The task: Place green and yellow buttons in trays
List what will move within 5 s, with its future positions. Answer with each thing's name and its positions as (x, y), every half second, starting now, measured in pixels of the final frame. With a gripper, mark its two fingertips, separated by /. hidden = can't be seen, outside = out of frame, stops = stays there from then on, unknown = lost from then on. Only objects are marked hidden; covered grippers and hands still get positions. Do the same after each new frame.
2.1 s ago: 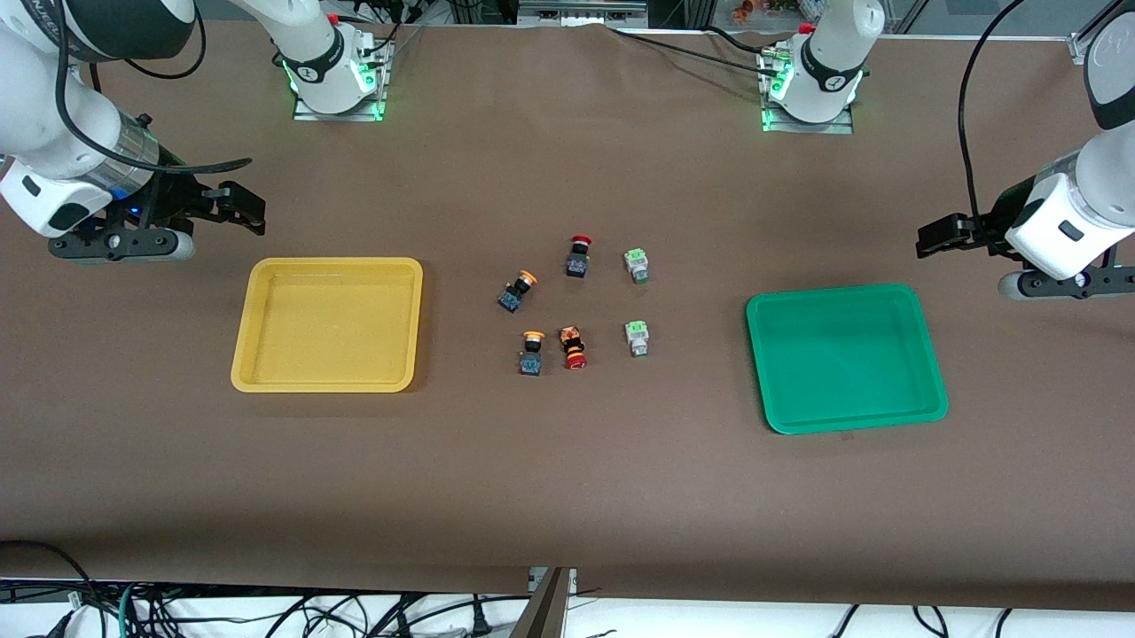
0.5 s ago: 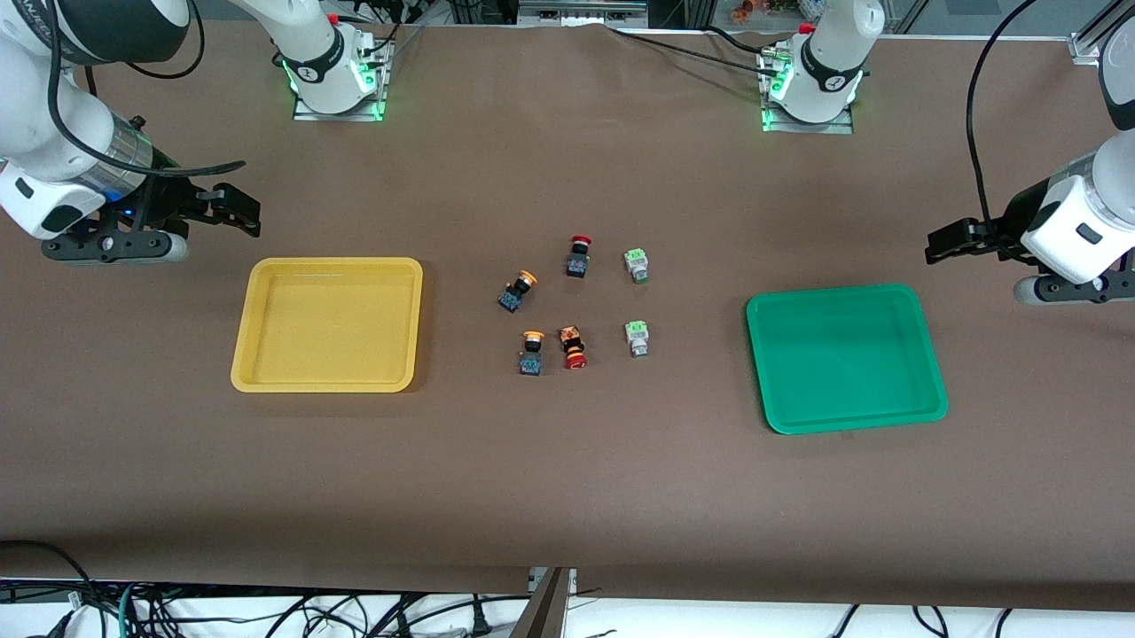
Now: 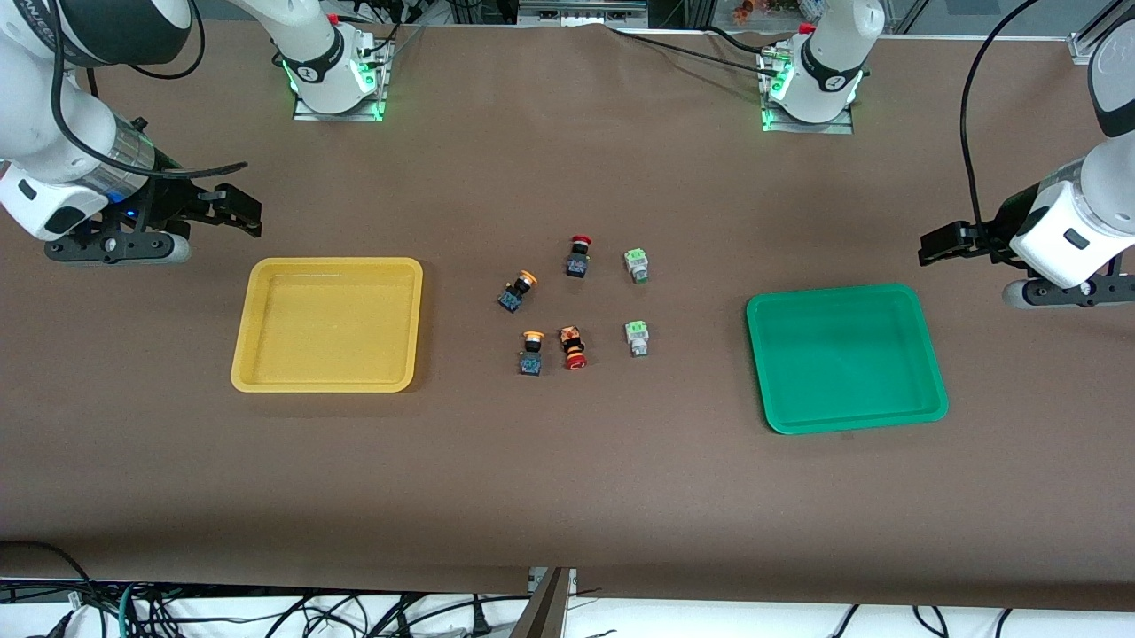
yellow-capped button: (516, 291) (516, 291) (516, 291) (516, 291) (516, 291) (516, 291) (511, 292) (432, 308) (353, 325) hidden hidden
robot's left gripper: (922, 258)/(989, 255) (902, 261)/(969, 261) (835, 284)/(897, 285) (720, 297)/(775, 294) (659, 285)/(708, 281) (639, 274)/(684, 266) (620, 272)/(662, 259) (617, 271)/(655, 258) (623, 268)/(641, 262) (654, 304)/(673, 299) (743, 336)/(764, 335)
robot's right gripper: (191, 233)/(256, 231) (195, 234)/(260, 231) (202, 233)/(266, 231) (329, 255)/(385, 261) (467, 282)/(511, 298) (492, 286)/(530, 302) (502, 292)/(520, 300) (434, 311)/(455, 315) (338, 330)/(361, 329) (325, 335)/(362, 332) (433, 326)/(468, 335)

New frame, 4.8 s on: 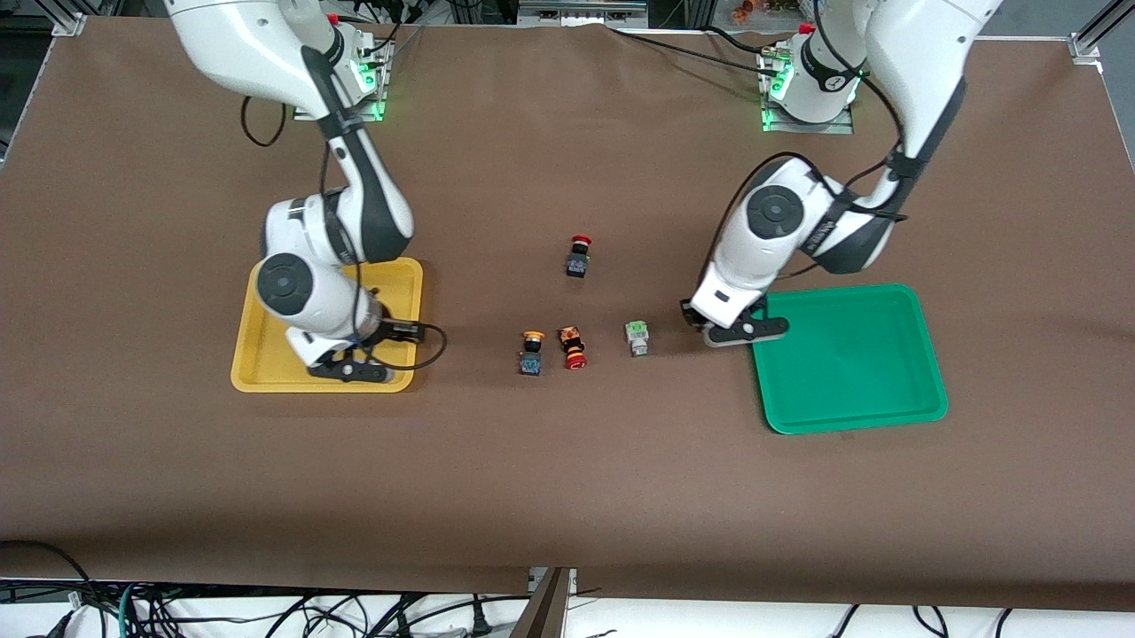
yellow-capped button: (530, 353) (530, 353) (529, 353) (476, 350) (423, 348) (393, 338) (385, 329) stops
green-capped button: hidden (829, 350) (881, 335) stops
green-capped button: (637, 337) (637, 337) (637, 337) (637, 337) (637, 337) (637, 337) (637, 337) (637, 337) (636, 338) (663, 354) (743, 390)
robot's left gripper: (699, 327)/(719, 324) (823, 347)/(844, 348) (871, 334)/(891, 336) (866, 332)/(890, 334) (852, 358)/(899, 362) (750, 356)/(797, 357) (648, 333)/(695, 332) (612, 324)/(657, 321) (616, 331)/(648, 327) (631, 343)/(650, 340) (747, 378)/(769, 379)
robot's right gripper: (381, 335)/(417, 338) (498, 330)/(533, 339) (521, 346)/(556, 351) (516, 355)/(532, 356) (430, 352)/(447, 351) (379, 324)/(396, 323) (366, 322)/(405, 320) (330, 283)/(383, 279) (262, 233)/(322, 226) (251, 238)/(312, 232) (236, 244)/(297, 239)

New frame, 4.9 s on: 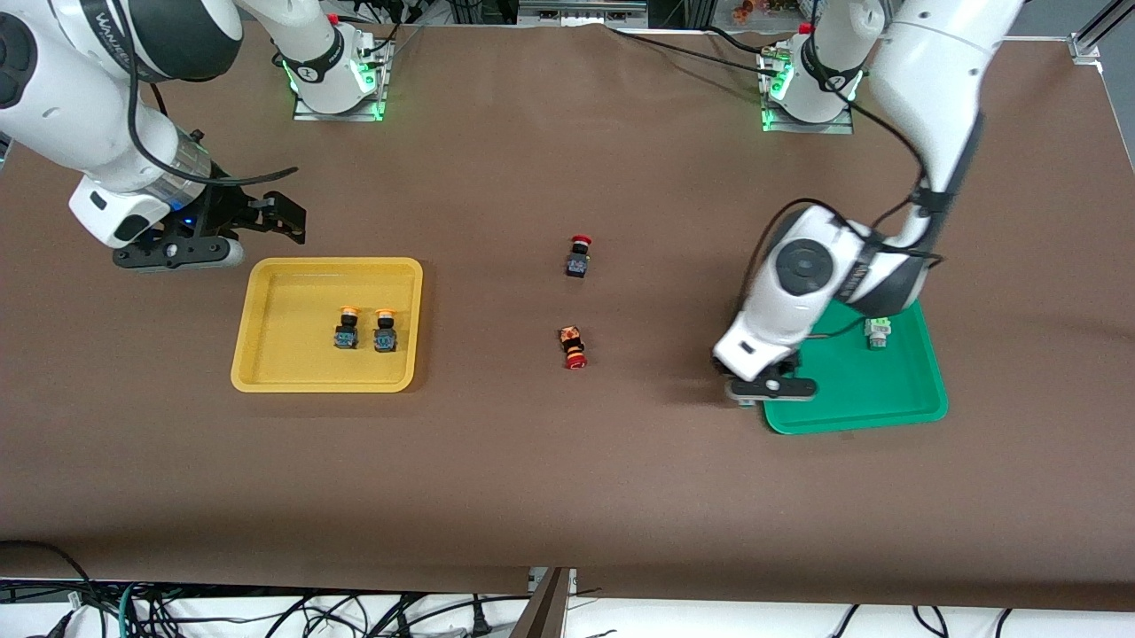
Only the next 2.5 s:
green-capped button: (743, 390) hidden (819, 347) stops
robot's left gripper: (732, 378)/(754, 378) (809, 353)/(830, 356) (803, 343)/(836, 344) (850, 350)/(909, 351) (914, 254)/(980, 251) (934, 254)/(998, 248)

